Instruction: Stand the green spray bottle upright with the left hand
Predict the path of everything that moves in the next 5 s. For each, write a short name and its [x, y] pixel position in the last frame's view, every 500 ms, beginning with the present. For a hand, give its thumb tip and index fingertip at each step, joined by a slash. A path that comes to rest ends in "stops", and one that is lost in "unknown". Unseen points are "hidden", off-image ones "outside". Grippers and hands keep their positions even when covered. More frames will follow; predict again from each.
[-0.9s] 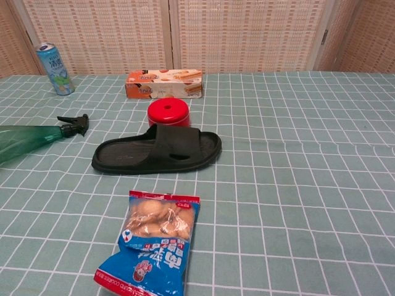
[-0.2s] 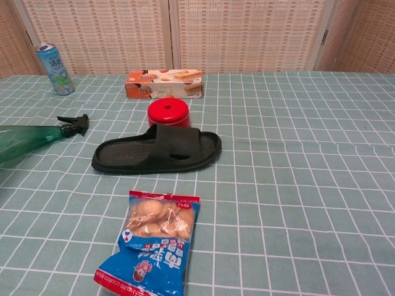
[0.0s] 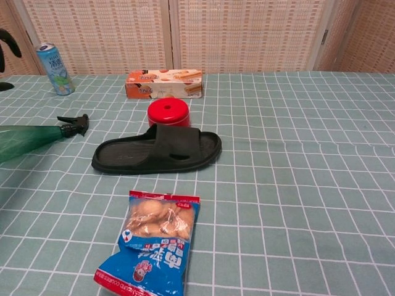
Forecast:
green spray bottle: [30, 139] [30, 139] [30, 139] [28, 138] [27, 135] [27, 134] [23, 134] [23, 128] [26, 105] [31, 77] [38, 69]
left robot hand: [14, 86]/[20, 56] [38, 104]/[22, 120] [65, 113]/[39, 128] [72, 111]/[41, 128] [80, 117]/[51, 130] [80, 116]/[54, 129] [74, 116]/[49, 128] [70, 114]/[49, 123] [53, 92]/[50, 94] [27, 51]/[35, 46] [26, 36]/[12, 27]

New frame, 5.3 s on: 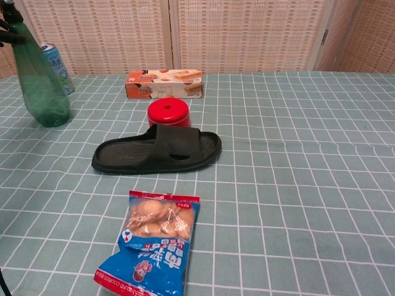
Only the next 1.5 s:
left robot hand: [26, 39]/[11, 28] [33, 48]/[6, 24] [29, 49]/[2, 26] outside

